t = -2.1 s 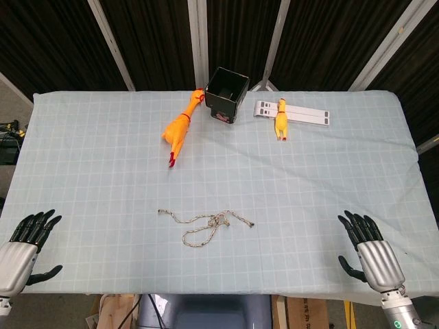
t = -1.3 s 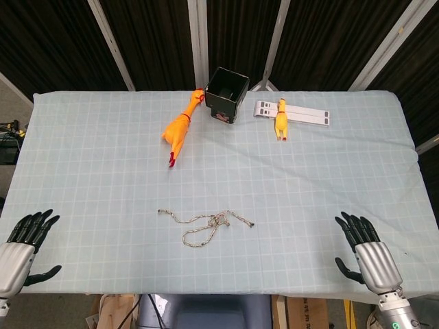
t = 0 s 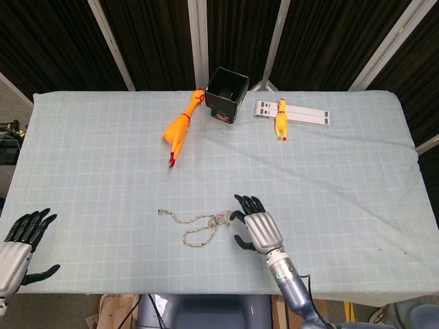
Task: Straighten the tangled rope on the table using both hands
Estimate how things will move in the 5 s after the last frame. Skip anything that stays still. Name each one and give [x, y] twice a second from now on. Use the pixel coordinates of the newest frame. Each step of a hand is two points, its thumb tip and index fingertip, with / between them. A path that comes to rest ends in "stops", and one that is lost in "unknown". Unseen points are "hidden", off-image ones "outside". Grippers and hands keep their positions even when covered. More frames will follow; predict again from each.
left hand: [59, 266]/[56, 215] [60, 266]/[57, 215] [60, 267]/[58, 216] [61, 266]/[58, 216] [61, 267]/[58, 216] [61, 266]/[58, 216] [61, 265]/[58, 215] [71, 262]/[71, 214] [104, 236]/[112, 207] [148, 222]/[156, 205] [164, 221]/[171, 205]
right hand: [236, 236]/[231, 219] [237, 227]/[234, 211] [242, 227]/[240, 214] [241, 226]/[241, 217] [242, 225]/[241, 219] [242, 224]/[241, 220] [243, 223]/[243, 219] [250, 214]/[250, 210] [255, 212]/[255, 208] [259, 212]/[259, 208] [261, 211]/[261, 207]

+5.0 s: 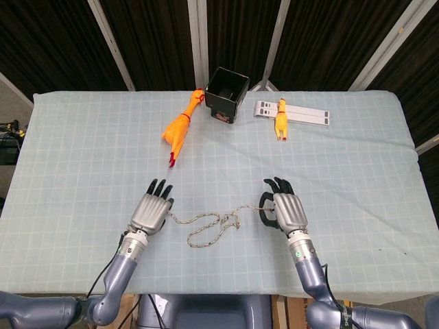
braided rope: [215, 222] [216, 222] [216, 222] [217, 222] [217, 222] [217, 221] [220, 219] [209, 204] [198, 202] [197, 205] [200, 208]
left hand: [165, 221]/[171, 205] [172, 221]/[179, 206] [174, 221]/[180, 208] [174, 220]/[180, 209] [173, 219]/[179, 210] [172, 217]/[177, 210] [156, 208]/[159, 203] [97, 193]/[99, 188] [71, 200]/[73, 196] [66, 209]/[68, 205] [70, 213]/[71, 209]
right hand: [261, 211]/[261, 207] [263, 210]/[263, 206] [263, 210]/[263, 206] [264, 210]/[264, 206] [265, 211]/[265, 207] [267, 211]/[267, 207] [281, 206]/[281, 202] [307, 199]/[307, 195] [320, 201]/[320, 197] [326, 204]/[327, 200] [328, 208]/[328, 204]

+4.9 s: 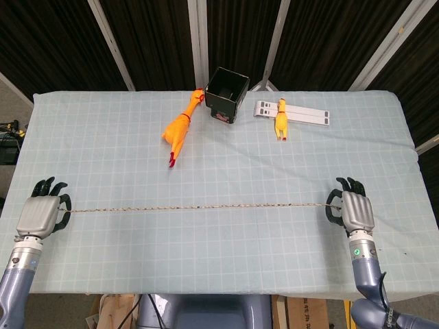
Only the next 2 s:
braided rope: [199, 207] [204, 212] [205, 215] [193, 216] [191, 216]
left hand: [69, 212]/[69, 208] [75, 217]/[75, 214] [79, 219]/[80, 215] [74, 227]/[76, 209] [70, 231]/[71, 188]
right hand: [328, 207]/[328, 203] [328, 211]/[329, 207] [327, 213]/[328, 209] [329, 217]/[334, 187] [331, 219]/[335, 184]

